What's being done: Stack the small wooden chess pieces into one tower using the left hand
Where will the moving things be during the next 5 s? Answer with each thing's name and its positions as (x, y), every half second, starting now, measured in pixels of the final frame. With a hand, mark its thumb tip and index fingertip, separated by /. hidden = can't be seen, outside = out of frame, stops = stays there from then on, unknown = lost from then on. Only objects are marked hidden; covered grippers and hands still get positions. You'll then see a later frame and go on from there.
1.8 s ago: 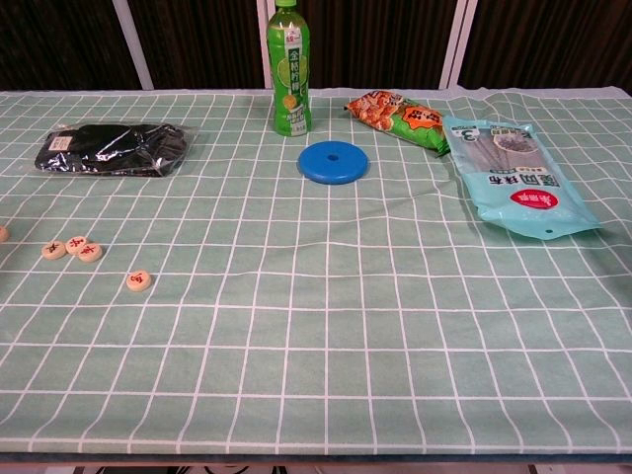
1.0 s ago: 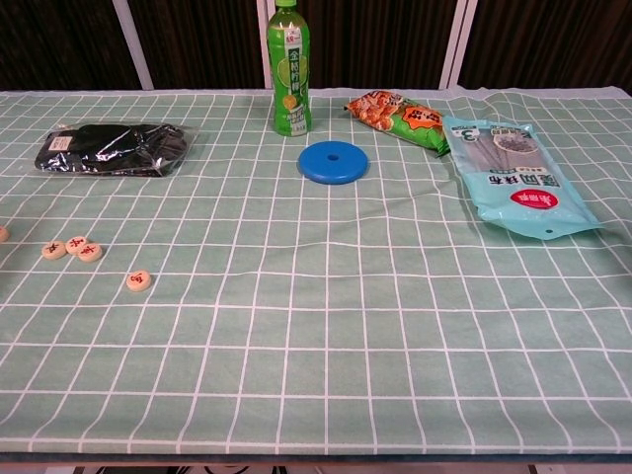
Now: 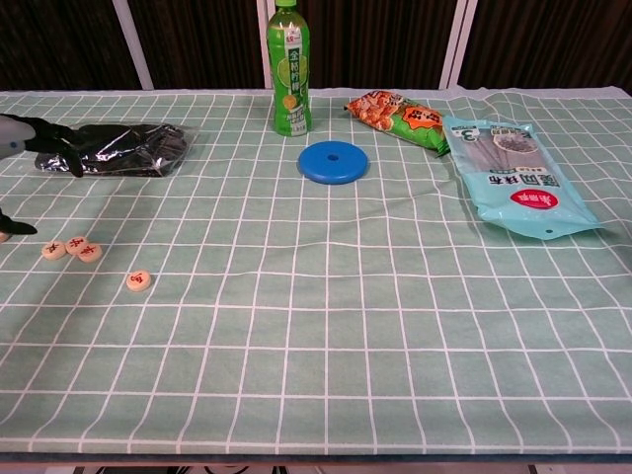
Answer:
wooden chess piece with red character: (90, 253) (90, 253) (90, 253) (90, 253) (90, 253) (91, 252) (107, 246) (138, 248) (141, 265) (133, 272) (134, 275)
silver and black robot hand: (35, 231)/(79, 175) (75, 260)/(113, 215) (80, 264)/(109, 227) (84, 266)/(106, 237) (84, 265)/(104, 240) (87, 265)/(105, 243) (103, 259)/(121, 239) (133, 262)/(152, 241) (135, 279)/(156, 259) (128, 286)/(148, 265) (129, 288)/(148, 269)

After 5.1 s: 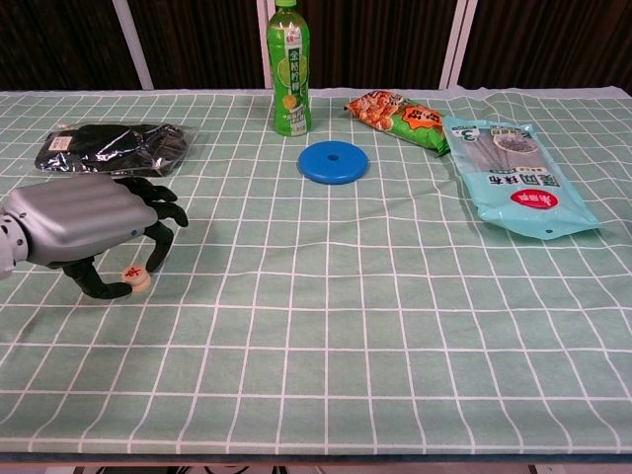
wooden chess piece with red character: hidden hidden hidden (77, 245) (77, 245) (77, 245) (77, 245) (77, 245) (75, 246) (74, 245) (85, 226)
silver and black robot hand: (129, 288)/(149, 270) (131, 288)/(152, 270) (128, 287)/(156, 264) (104, 234)/(148, 193) (55, 223)/(94, 180) (62, 248)/(94, 213) (71, 257)/(95, 230) (71, 259)/(91, 236) (70, 258)/(87, 238) (69, 256)/(85, 237) (79, 238)/(96, 217)

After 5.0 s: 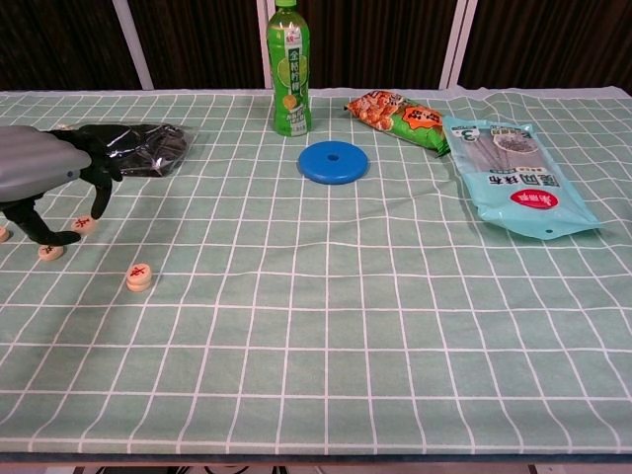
wooden chess piece with red character: (84, 225) (107, 234) (119, 249) (129, 261) (134, 264) (135, 265) stops
silver and black robot hand: (78, 237)/(95, 216) (100, 247)/(119, 226) (112, 262)/(132, 241) (121, 272)/(142, 252) (126, 276)/(147, 255) (127, 276)/(148, 256) (130, 276)/(153, 256) (126, 268)/(160, 241) (80, 246)/(117, 214) (45, 245)/(73, 220) (40, 254)/(62, 233)

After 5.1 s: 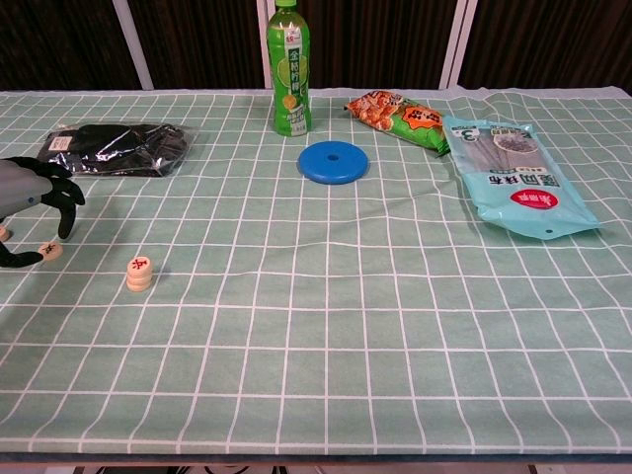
wooden chess piece with black character: (50, 251) (50, 251) (50, 251) (48, 252) (71, 232) (124, 224) (131, 253) (132, 258) stops
silver and black robot hand: (41, 257)/(62, 236) (45, 260)/(66, 240) (46, 263)/(66, 244) (46, 264)/(64, 246) (69, 245)/(85, 226) (120, 238)/(140, 219) (126, 266)/(147, 248) (127, 271)/(148, 253) (128, 272)/(149, 255) (127, 272)/(148, 255) (132, 272)/(154, 254)

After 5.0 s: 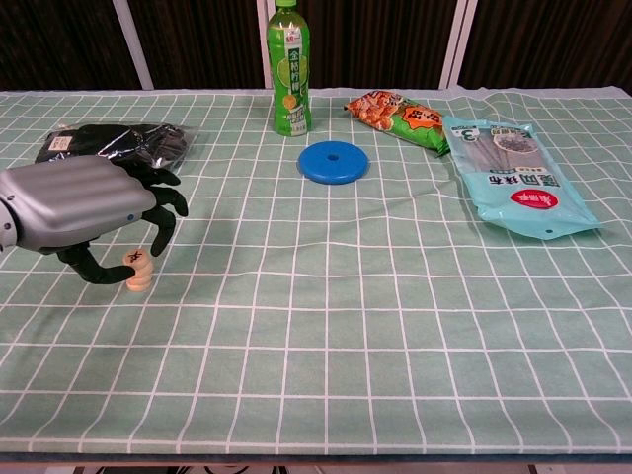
wooden chess piece with red character: hidden hidden (1, 234) (1, 234) (1, 234) (1, 234) (1, 234) (0, 236) (6, 225) (44, 199) (95, 211)
silver and black robot hand: (132, 272)/(154, 254) (104, 249)/(139, 222) (34, 224)/(62, 191) (0, 235)/(10, 201) (0, 243)/(14, 211) (0, 248)/(10, 220) (0, 249)/(7, 227) (0, 249)/(4, 230) (5, 238)/(12, 218) (37, 209)/(56, 191) (86, 222)/(107, 204)

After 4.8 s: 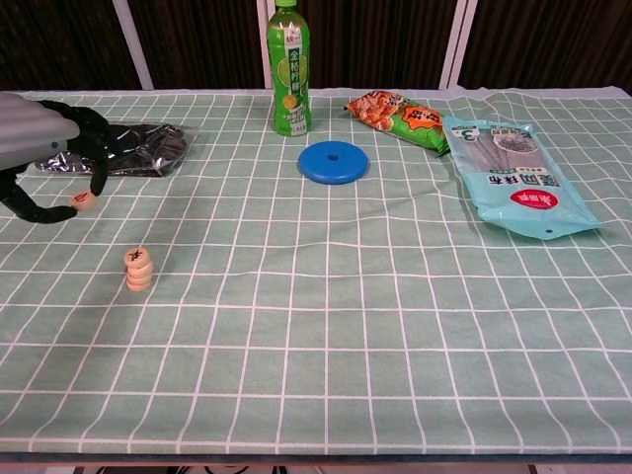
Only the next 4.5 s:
wooden chess piece with red character: (83, 200) (113, 227) (121, 237) (128, 244) (131, 246) (134, 246) stops
silver and black robot hand: (74, 211)/(95, 194) (104, 238)/(125, 220) (112, 248)/(135, 230) (118, 255)/(141, 237) (121, 257)/(144, 239) (124, 257)/(147, 240) (126, 257)/(149, 241) (126, 258)/(153, 239) (117, 235)/(158, 205) (3, 185)/(49, 114)

